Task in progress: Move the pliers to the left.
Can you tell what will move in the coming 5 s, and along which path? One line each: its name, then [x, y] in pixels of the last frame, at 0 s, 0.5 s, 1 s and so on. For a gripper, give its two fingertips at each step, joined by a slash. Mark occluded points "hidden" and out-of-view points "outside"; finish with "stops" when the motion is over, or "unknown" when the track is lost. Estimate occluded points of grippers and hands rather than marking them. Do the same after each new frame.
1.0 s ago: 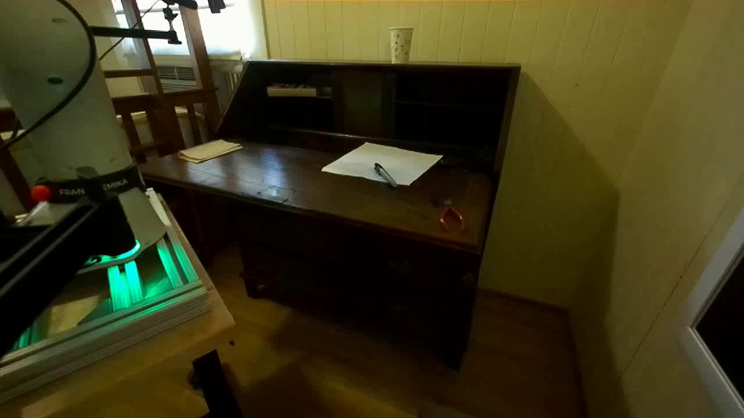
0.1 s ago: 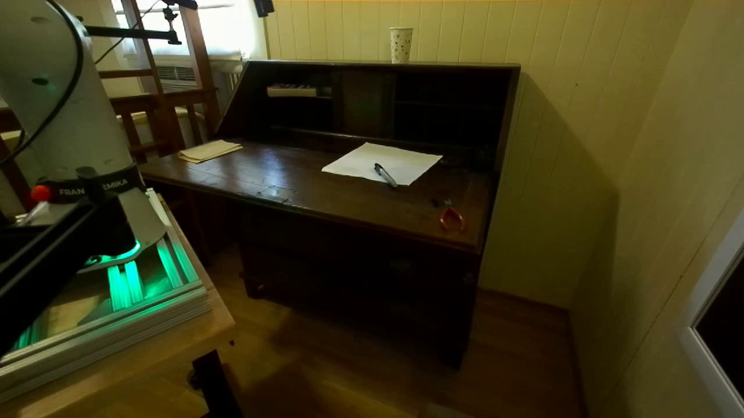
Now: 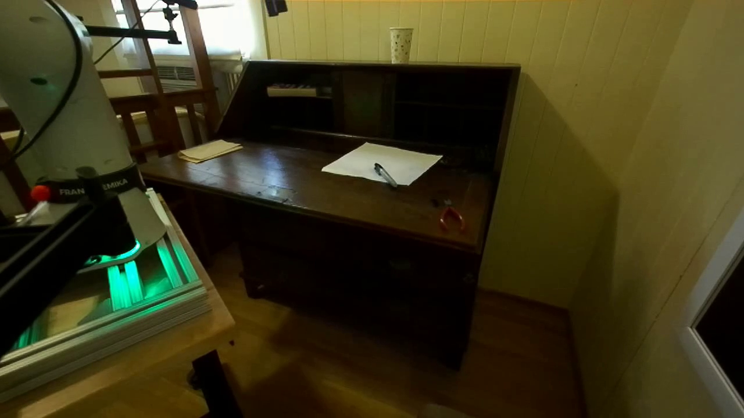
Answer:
gripper: [284, 12]/[276, 16] [371, 24]/[344, 27] [428, 35]/[394, 47] [453, 40]/[408, 52] [447, 95]/[398, 99] [446, 100]/[398, 104] [442, 135]/[395, 137] [467, 174]/[418, 177] [475, 191]/[426, 192] [476, 195]/[427, 195] [466, 206]/[420, 205]

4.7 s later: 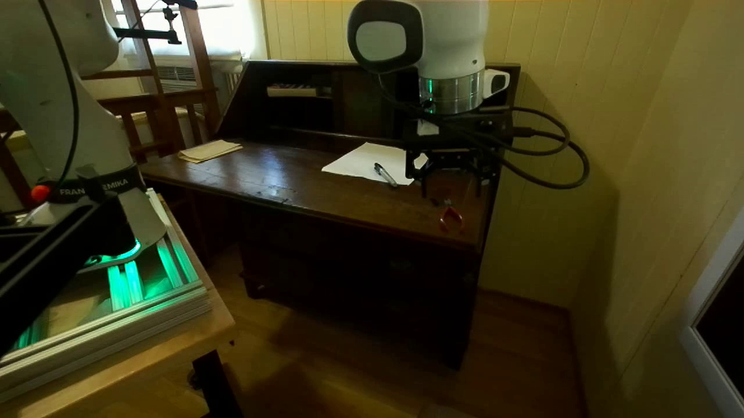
red-handled pliers: [451, 216] [451, 216] [451, 216] [451, 216] [450, 214] [449, 210] [438, 197] [412, 171] [374, 154] [330, 153] [308, 159]
gripper: [475, 196]/[427, 196] [465, 209]/[421, 208] [474, 210]/[430, 210] [477, 219]/[432, 219] [470, 223]/[434, 222] [467, 222]/[442, 221] [458, 196]/[434, 194] [433, 171]/[411, 169] [386, 158]/[368, 158] [339, 155]/[323, 157] [321, 161]/[308, 167]

